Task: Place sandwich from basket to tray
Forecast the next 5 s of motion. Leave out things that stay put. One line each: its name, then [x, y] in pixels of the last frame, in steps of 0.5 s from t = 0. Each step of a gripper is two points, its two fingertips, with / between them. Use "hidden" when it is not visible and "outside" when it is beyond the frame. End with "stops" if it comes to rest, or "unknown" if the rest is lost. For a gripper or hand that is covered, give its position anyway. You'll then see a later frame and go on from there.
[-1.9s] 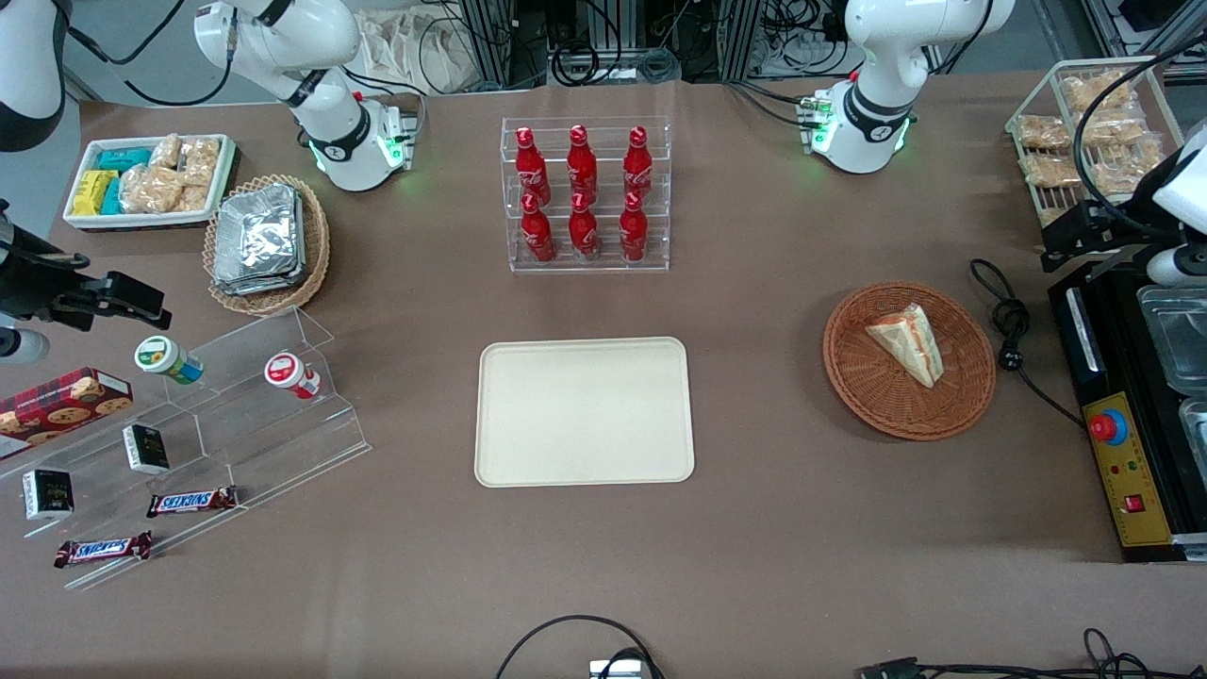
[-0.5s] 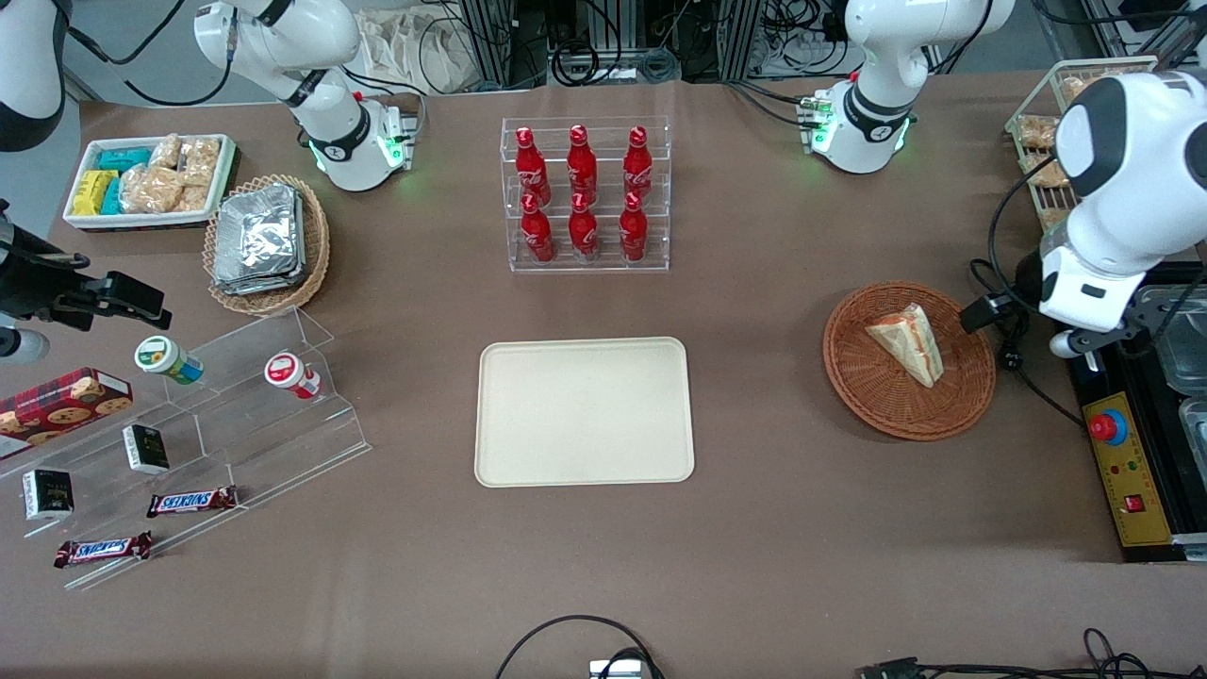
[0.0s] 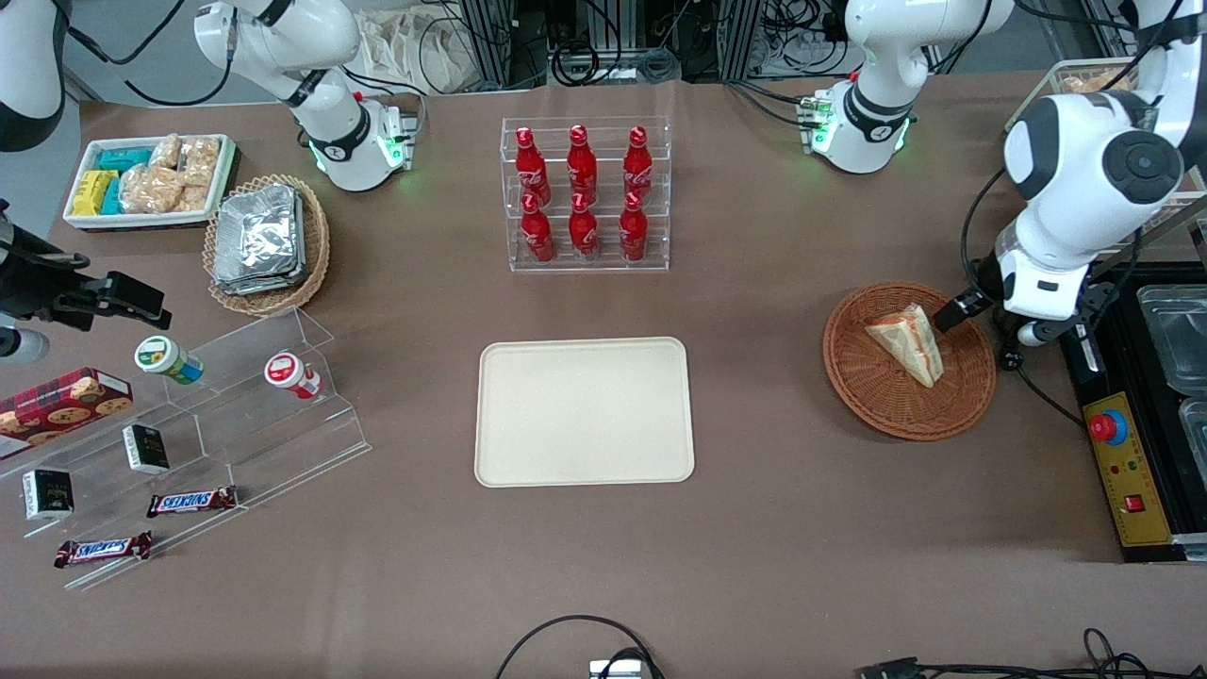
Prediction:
wrapped triangular sandwich: [909, 343] [909, 343] [909, 343] [909, 343] [909, 344] [910, 346] [921, 339] [921, 332] [868, 347] [812, 375] [751, 401]
gripper: [942, 327]/[987, 299] [921, 327]/[961, 300] [915, 332]/[951, 304] [902, 343]/[935, 316] [895, 345]/[921, 322] [897, 346]/[909, 336] [910, 327]/[927, 320] [915, 313]/[931, 312] [865, 318]/[882, 320] [810, 343]/[828, 345] [742, 368]/[760, 369]

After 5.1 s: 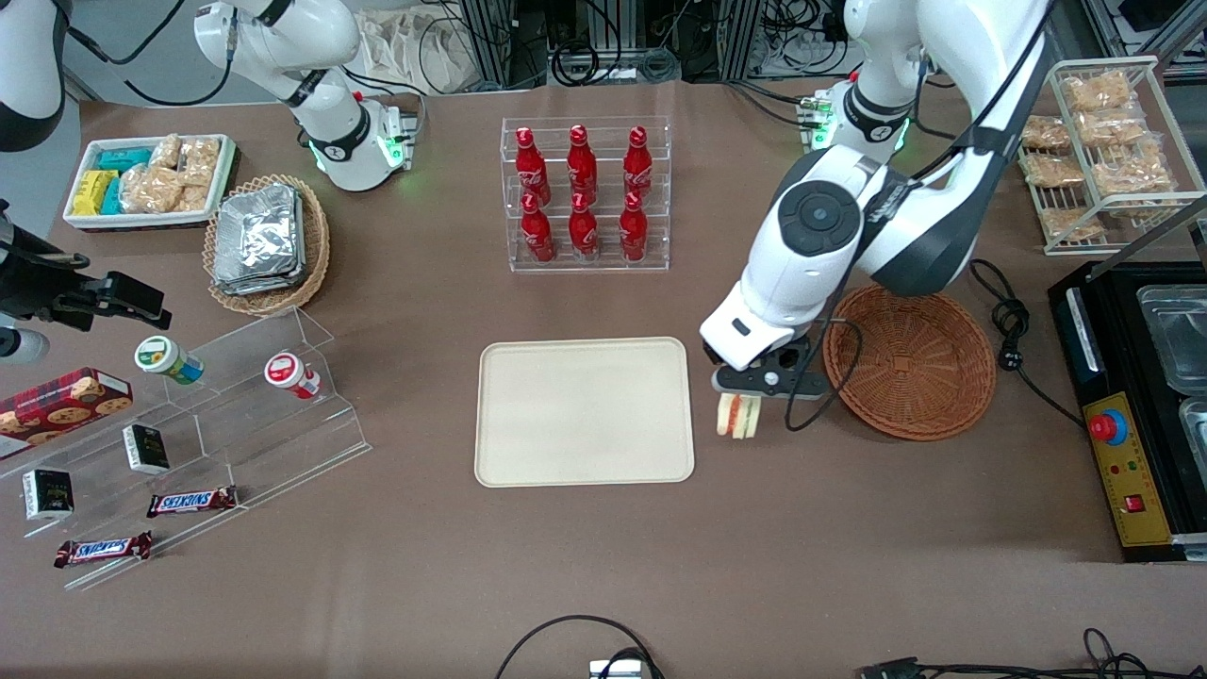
wrapped triangular sandwich: [739, 405] [695, 412] [670, 408] [651, 405] stops
gripper: [733, 371]/[750, 372] [691, 377]/[707, 378] [663, 380]/[678, 381] [647, 385]/[662, 385] [643, 391]/[659, 391] [639, 391]/[660, 391] [625, 389]/[671, 390] [628, 401]/[680, 400] [689, 415]/[748, 404] [790, 433]/[853, 409] [857, 423]/[924, 399]

